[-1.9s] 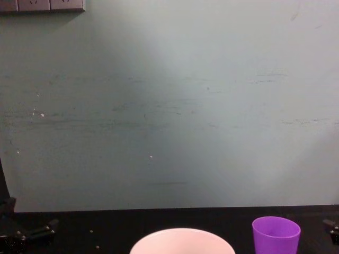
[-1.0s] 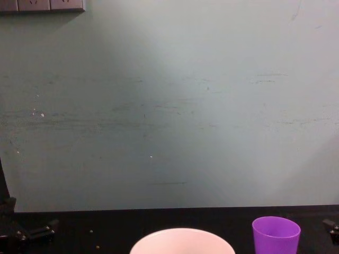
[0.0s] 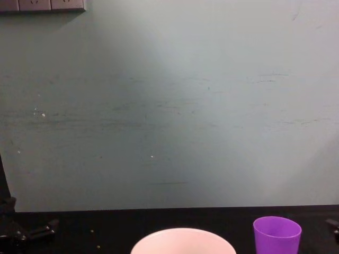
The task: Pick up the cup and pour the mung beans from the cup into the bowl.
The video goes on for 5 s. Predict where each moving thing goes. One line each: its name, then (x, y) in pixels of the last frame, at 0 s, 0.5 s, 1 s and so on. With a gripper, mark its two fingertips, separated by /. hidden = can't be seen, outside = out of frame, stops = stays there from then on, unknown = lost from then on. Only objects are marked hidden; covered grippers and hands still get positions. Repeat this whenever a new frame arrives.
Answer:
purple plastic cup: (276, 246) (276, 246) (276, 246) (276, 246) (276, 246) (276, 245) (277, 237) (287, 198) (300, 156) (302, 149) (302, 150)
right gripper: (327, 223)/(338, 204) outside outside (270, 249)/(302, 229) (256, 242)/(287, 223) (252, 239)/(283, 222) (255, 229)/(285, 214) (263, 185)/(296, 172) (275, 140)/(311, 129) (277, 133)/(313, 122) (276, 134)/(312, 123)

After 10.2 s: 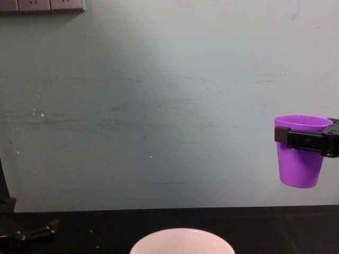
purple plastic cup: (301, 150) (301, 150) (294, 156) (285, 162) (264, 173) (243, 183) (235, 191) (229, 193) (226, 191) (223, 190) (221, 190)
mung beans: hidden hidden hidden hidden hidden hidden (239, 202) (235, 199) (225, 203) (216, 209) (207, 220)
right gripper: (276, 134)/(312, 123) (276, 134)/(312, 123) (270, 140)/(304, 129) (260, 150)/(293, 136) (241, 173)/(265, 147) (222, 196)/(237, 158) (218, 207)/(225, 167) (213, 211)/(213, 171) (209, 211)/(205, 172) (207, 212)/(198, 175) (206, 213)/(193, 178)

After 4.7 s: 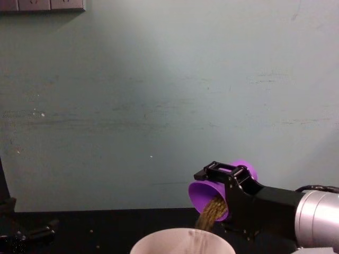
purple plastic cup: (222, 190) (220, 189) (219, 182) (235, 171) (274, 177) (286, 206) (282, 231) (281, 238) (282, 242) stops
mung beans: (212, 213) (204, 225) hidden hidden hidden hidden hidden hidden hidden hidden hidden
right gripper: (207, 213)/(195, 177) (205, 212)/(191, 179) (206, 208)/(189, 176) (220, 195)/(213, 155) (251, 187)/(268, 150) (262, 204)/(291, 180) (260, 224)/(291, 209) (259, 231)/(290, 215) (258, 228)/(290, 210) (289, 194)/(320, 178) outside

